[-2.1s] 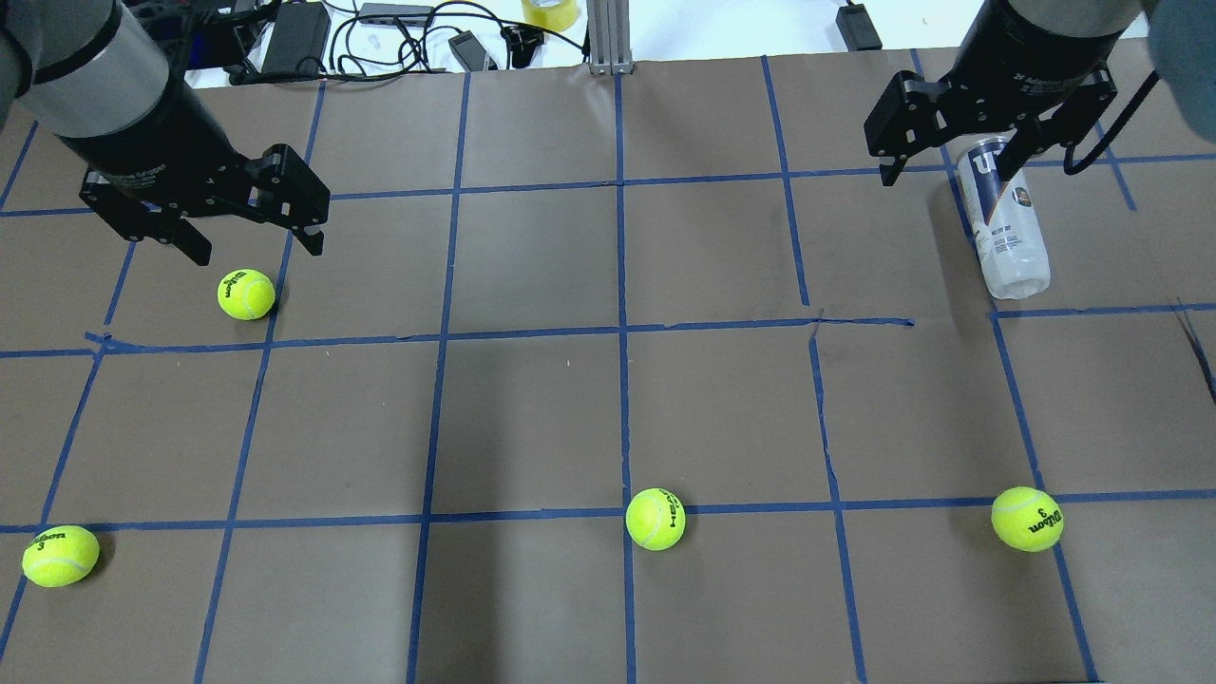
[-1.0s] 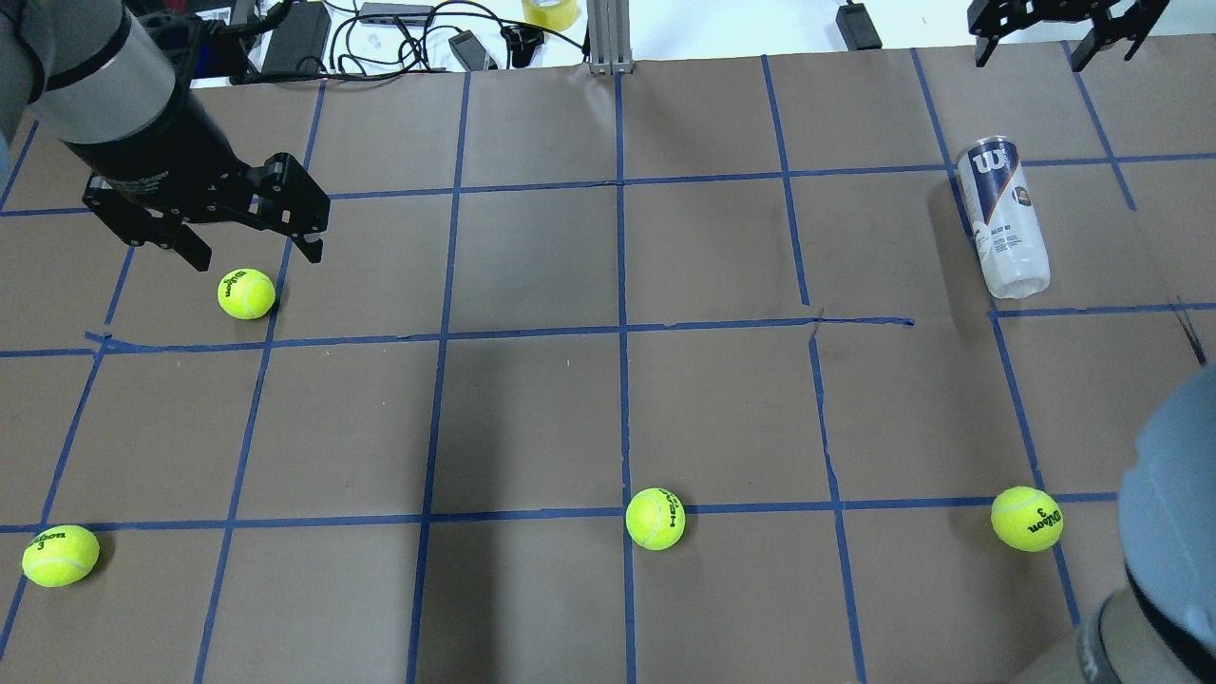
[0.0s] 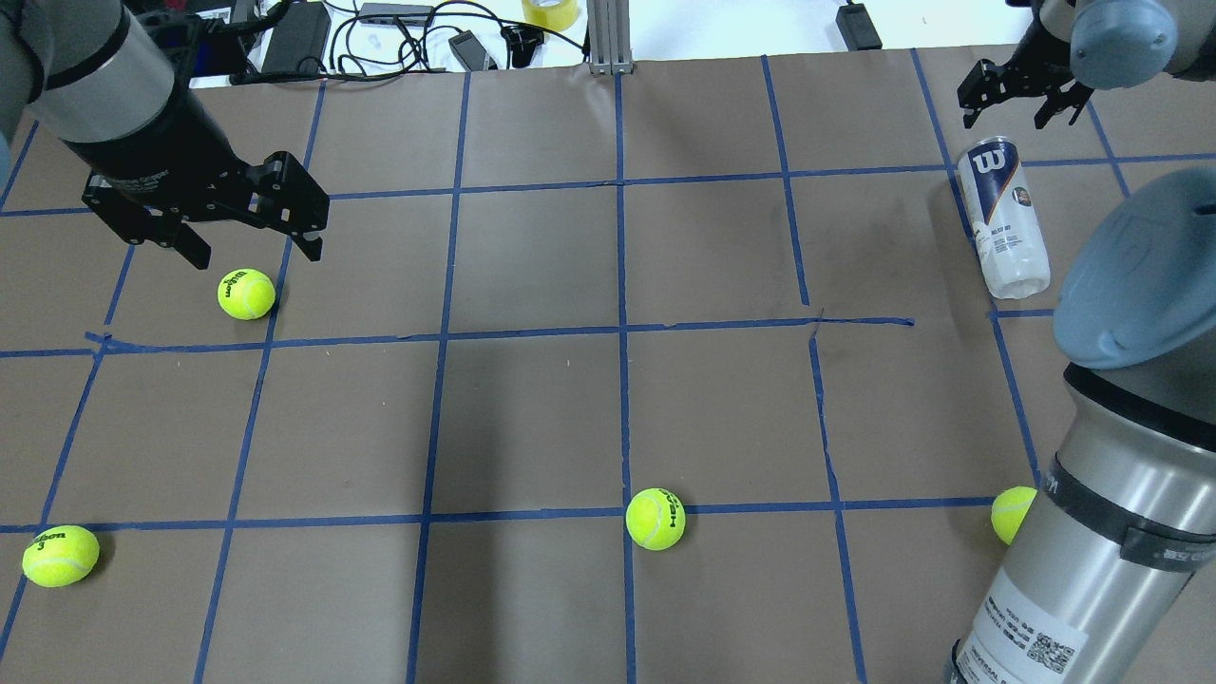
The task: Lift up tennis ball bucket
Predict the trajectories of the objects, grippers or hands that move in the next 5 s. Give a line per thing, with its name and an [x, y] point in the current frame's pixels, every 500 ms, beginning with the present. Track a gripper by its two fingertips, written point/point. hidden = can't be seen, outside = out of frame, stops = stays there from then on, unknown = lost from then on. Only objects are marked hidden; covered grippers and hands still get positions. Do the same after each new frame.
white and navy tennis ball can: [1003, 217] [1003, 217] [1003, 216] [995, 196] [938, 191] [803, 207] [668, 224] [622, 262] [595, 290] [585, 295] [585, 295]
robot's left gripper: [211, 262]/[314, 253] [211, 260]/[313, 251] [211, 259]/[314, 250] [209, 258]/[312, 248] [200, 252]/[303, 242] [188, 249]/[293, 238] [189, 249]/[293, 238] [191, 249]/[295, 238] [190, 249]/[294, 238] [191, 250]/[295, 239] [196, 232]/[297, 220]
robot's right gripper: [972, 122]/[1038, 123] [960, 152]/[1024, 152] [958, 161]/[1018, 161] [962, 153]/[1014, 153] [885, 120]/[938, 109] [690, 150]/[732, 118] [565, 226]/[584, 176] [544, 291]/[546, 239] [516, 324]/[515, 272] [520, 317]/[521, 254] [605, 225]/[621, 160]

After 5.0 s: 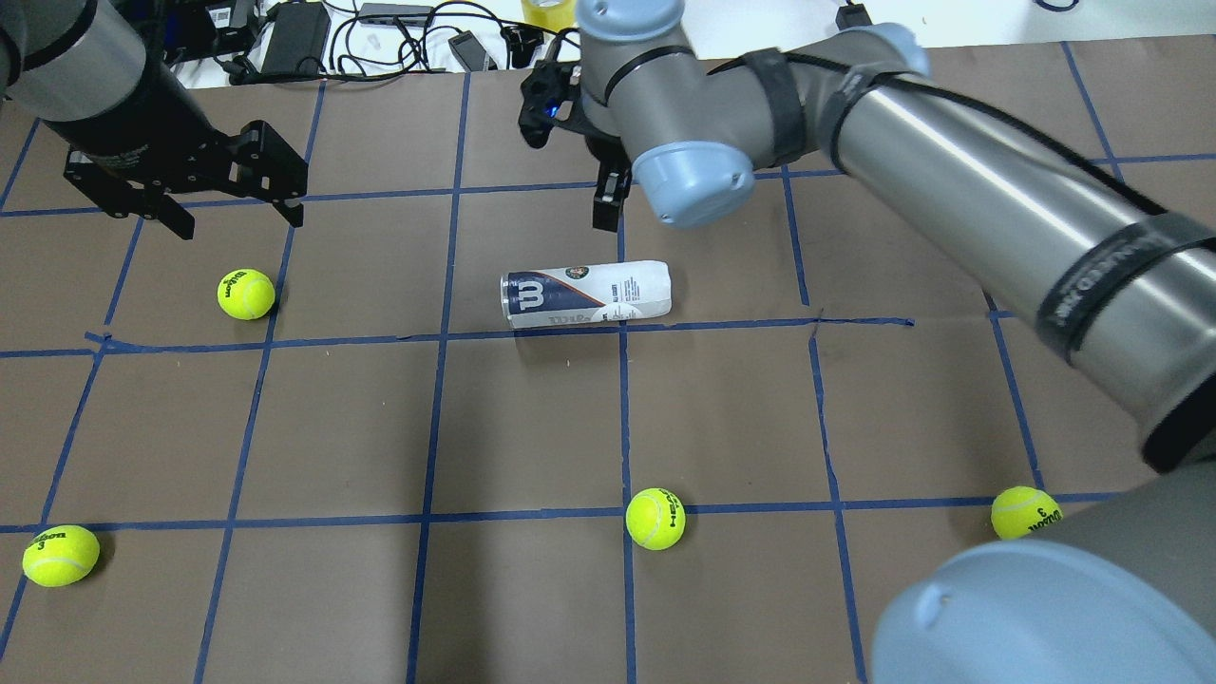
white and navy tennis ball can: [585, 295] [585, 295] [585, 295] [585, 295] [587, 295] [607, 306] [608, 330] [585, 319] [561, 249] [510, 187] [471, 164]
robot's left gripper: [196, 232]/[297, 219] [310, 236]/[388, 210] [438, 248]/[491, 217] [488, 267]/[533, 239] [509, 292]/[553, 266] [527, 299]/[567, 269] [553, 282]/[560, 276] [549, 259]/[554, 255] [528, 170]/[532, 166] [481, 89]/[486, 86] [456, 69]/[462, 68]
robot's right gripper: [608, 224]/[624, 158] [739, 145]/[791, 88] [856, 140]/[941, 107] [881, 138]/[984, 132] [886, 138]/[992, 142] stops

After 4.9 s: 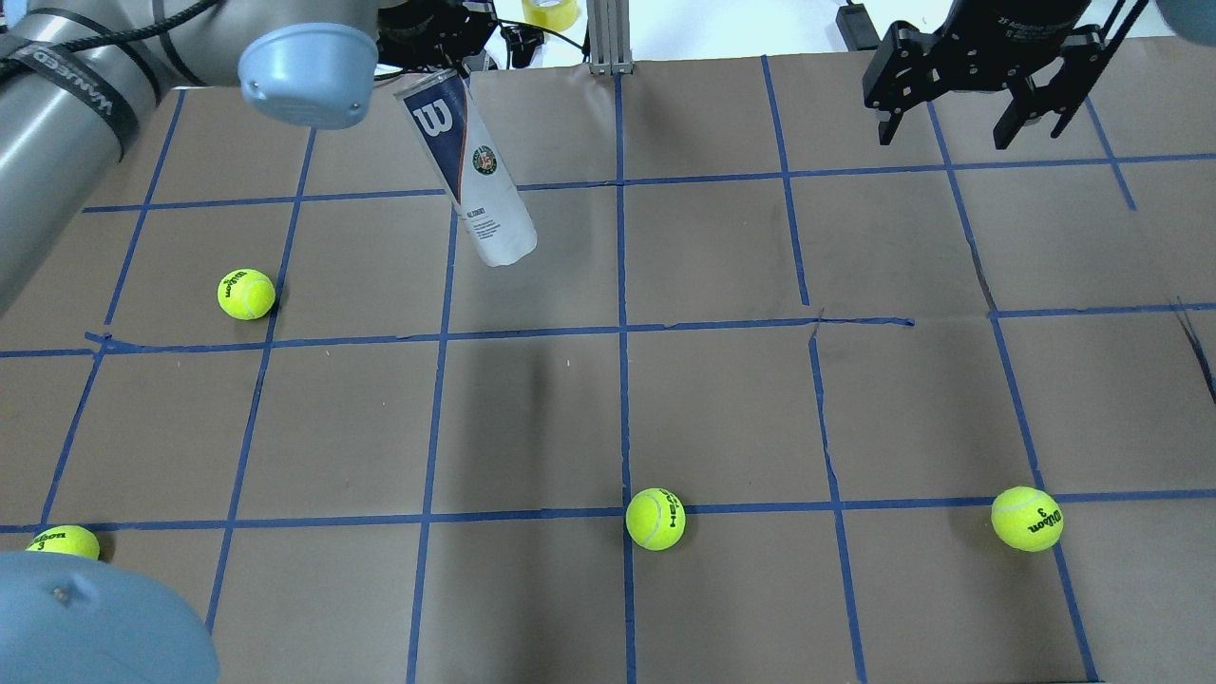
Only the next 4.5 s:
white and navy tennis ball can: [467, 167] [482, 157] [502, 162] [514, 171] [519, 179] hidden hidden hidden hidden [513, 194]
robot's left gripper: [454, 71]/[460, 69] [477, 64]/[482, 64] [505, 77]/[510, 76] [522, 87]/[528, 88] [531, 96]/[536, 96] [537, 108]/[543, 108] [540, 110]/[561, 112] [523, 107]/[598, 115] [464, 116]/[545, 120] [335, 134]/[424, 123]

